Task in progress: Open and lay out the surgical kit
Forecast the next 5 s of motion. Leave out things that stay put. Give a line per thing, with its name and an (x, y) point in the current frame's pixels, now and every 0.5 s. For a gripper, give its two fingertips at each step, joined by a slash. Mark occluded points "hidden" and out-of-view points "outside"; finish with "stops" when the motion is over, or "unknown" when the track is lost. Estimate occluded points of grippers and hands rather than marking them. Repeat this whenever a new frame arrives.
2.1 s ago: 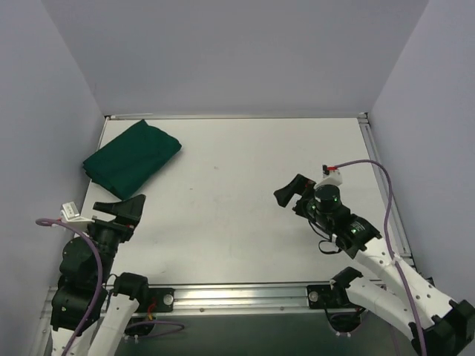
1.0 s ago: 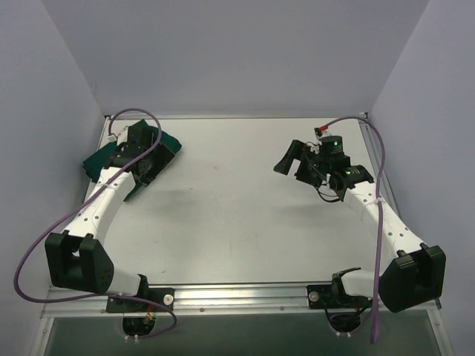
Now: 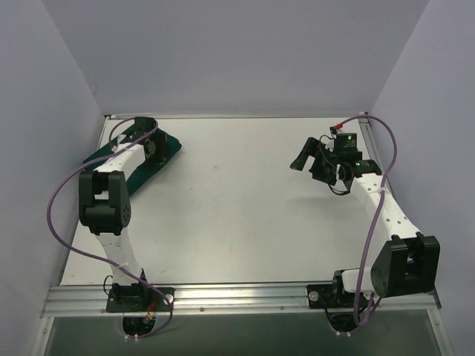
dark green surgical wrap cloth: (132, 158) (133, 158) (137, 158) (155, 163) (166, 176) (173, 189) (173, 189) (175, 188) (190, 183) (211, 180) (235, 177)
left gripper: (163, 162)/(164, 142) (162, 161)/(164, 147) (165, 164)/(168, 155) (176, 184)/(182, 174) (161, 211)/(174, 194) (146, 232)/(164, 212) (141, 233)/(149, 228) (152, 236)/(154, 230) (163, 211)/(167, 205) (180, 189)/(186, 184) (200, 182)/(207, 179)
right gripper: (292, 168)/(314, 178) (292, 168)/(314, 178) (291, 169)/(313, 178) (285, 171)/(306, 180) (263, 176)/(284, 182) (236, 167)/(255, 170) (217, 156)/(226, 158) (207, 166)/(211, 167) (223, 177)/(227, 178) (244, 186)/(248, 188) (267, 184)/(273, 187)

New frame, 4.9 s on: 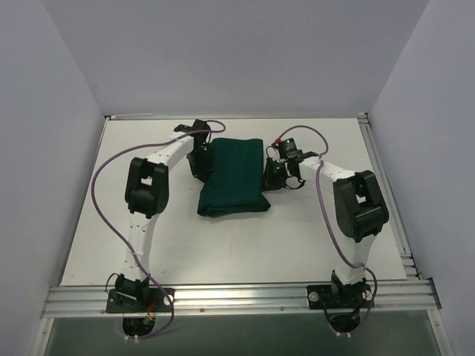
dark green surgical wrap cloth: (234, 177) (239, 177) (239, 177) (239, 177) (239, 177) (239, 177) (239, 177) (238, 178) (219, 182) (206, 185) (206, 185)
left gripper: (202, 180)/(207, 177) (191, 193)/(203, 187) (210, 181)/(222, 177) (233, 181)/(242, 177) (248, 188)/(254, 184) (265, 194)/(269, 188) (260, 181)/(264, 178) (224, 183)/(229, 181) (174, 201)/(190, 191) (145, 214)/(169, 199) (154, 216)/(174, 203)
right gripper: (266, 187)/(271, 189) (273, 168)/(289, 174) (268, 176)/(280, 182) (261, 182)/(272, 186) (267, 192)/(272, 194) (272, 176)/(278, 178) (269, 172)/(276, 176) (259, 156)/(272, 166) (238, 167)/(254, 174) (217, 188)/(234, 186) (211, 205)/(228, 201)

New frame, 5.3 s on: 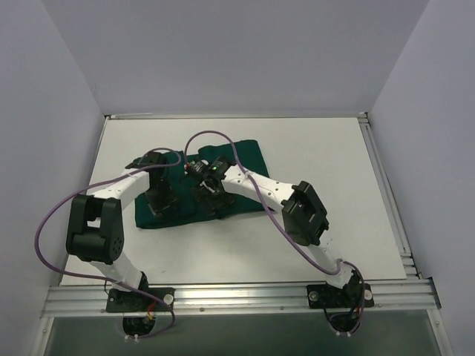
dark green surgical wrap cloth: (206, 185) (208, 182) (214, 177) (230, 179) (236, 180) (236, 180) (236, 180) (236, 180) (252, 180) (255, 180) (243, 181)
left gripper: (159, 217)/(177, 205) (158, 215)/(177, 205) (157, 211)/(175, 203) (156, 209)/(174, 202) (155, 203)/(175, 196) (167, 197)/(188, 191) (176, 196)/(193, 193) (179, 198)/(188, 197) (148, 184)/(154, 182) (119, 189)/(125, 185) (94, 189)/(103, 181)
right gripper: (208, 214)/(225, 209) (238, 195)/(243, 194) (281, 163)/(286, 164) (307, 170)/(322, 175) (287, 182)/(305, 184) (270, 187)/(285, 186) (283, 182)/(294, 182) (305, 174)/(312, 174) (358, 158)/(362, 160) (342, 156)/(354, 162) (297, 164)/(317, 171)

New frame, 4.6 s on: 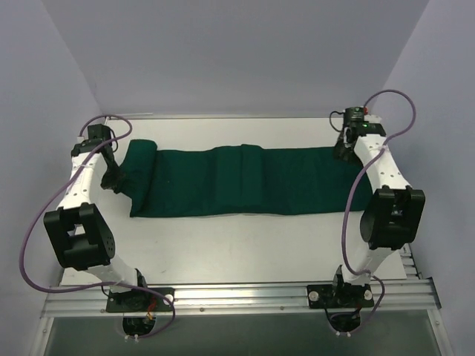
dark green surgical wrap cloth: (254, 180) (240, 181) (237, 182) stops
left gripper: (116, 191)/(121, 187) (89, 189)/(99, 180) (127, 183)/(138, 174) (144, 186)/(152, 180) (139, 189)/(146, 184) (141, 185)/(150, 179) (148, 182)/(157, 176) (150, 182)/(159, 175) (150, 182)/(159, 175) (150, 181)/(159, 174) (147, 176)/(158, 169)
right gripper: (335, 156)/(349, 163) (288, 166)/(310, 173) (295, 169)/(315, 174) (309, 181)/(318, 183) (310, 182)/(316, 183) (325, 144)/(338, 151) (341, 136)/(350, 141) (345, 139)/(352, 142) (346, 140)/(352, 142) (349, 143)/(354, 144) (354, 168)/(358, 170)

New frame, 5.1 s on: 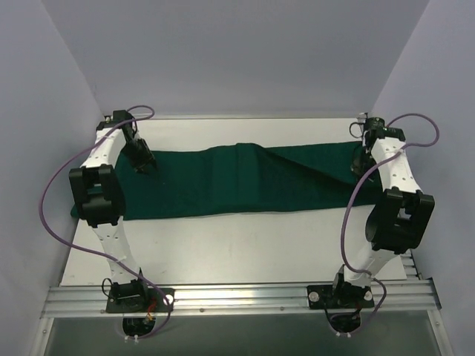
dark green surgical wrap cloth: (236, 180) (240, 183) (240, 183) (240, 183) (240, 183) (240, 183) (240, 183) (242, 187) (245, 195) (248, 203) (253, 205)
left gripper: (146, 174)/(157, 168) (146, 171)/(158, 165) (166, 159)/(180, 150) (191, 155)/(202, 145) (194, 148)/(203, 139) (197, 152)/(202, 148) (195, 156)/(199, 154) (185, 177)/(193, 171) (172, 208)/(185, 198) (158, 240)/(178, 225) (185, 165)/(193, 163)
right gripper: (355, 177)/(359, 179) (353, 225)/(358, 226) (353, 228)/(357, 229) (352, 231)/(357, 233) (352, 228)/(357, 229) (352, 226)/(357, 227) (353, 210)/(359, 212) (352, 201)/(361, 205) (347, 205)/(361, 213) (342, 208)/(361, 220) (332, 162)/(341, 164)

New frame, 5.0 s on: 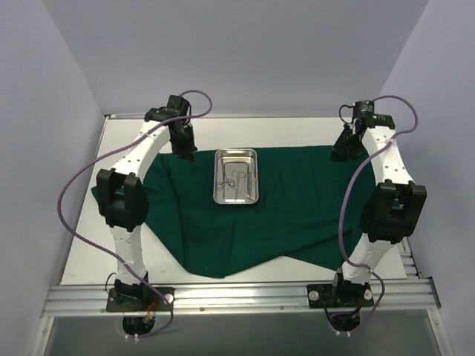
dark green surgical wrap cloth: (253, 205) (253, 205) (253, 205) (255, 192) (255, 191) (255, 191) (255, 191) (251, 193) stops
steel tray with surgical instruments: (236, 176) (236, 176) (236, 176) (237, 166) stops
left gripper: (186, 160)/(194, 159) (185, 168)/(189, 166) (186, 163)/(190, 160) (187, 146)/(192, 143) (171, 141)/(183, 137) (163, 151)/(177, 147) (163, 168)/(171, 165) (129, 206)/(135, 202) (108, 207)/(121, 197) (123, 169)/(143, 154) (151, 151)/(169, 145)
right gripper: (332, 159)/(340, 160) (321, 158)/(327, 159) (318, 164)/(323, 165) (315, 151)/(321, 152) (314, 150)/(325, 155) (312, 161)/(330, 169) (310, 169)/(328, 178) (279, 181)/(297, 187) (263, 186)/(280, 189) (273, 180)/(291, 183) (278, 179)/(295, 183)

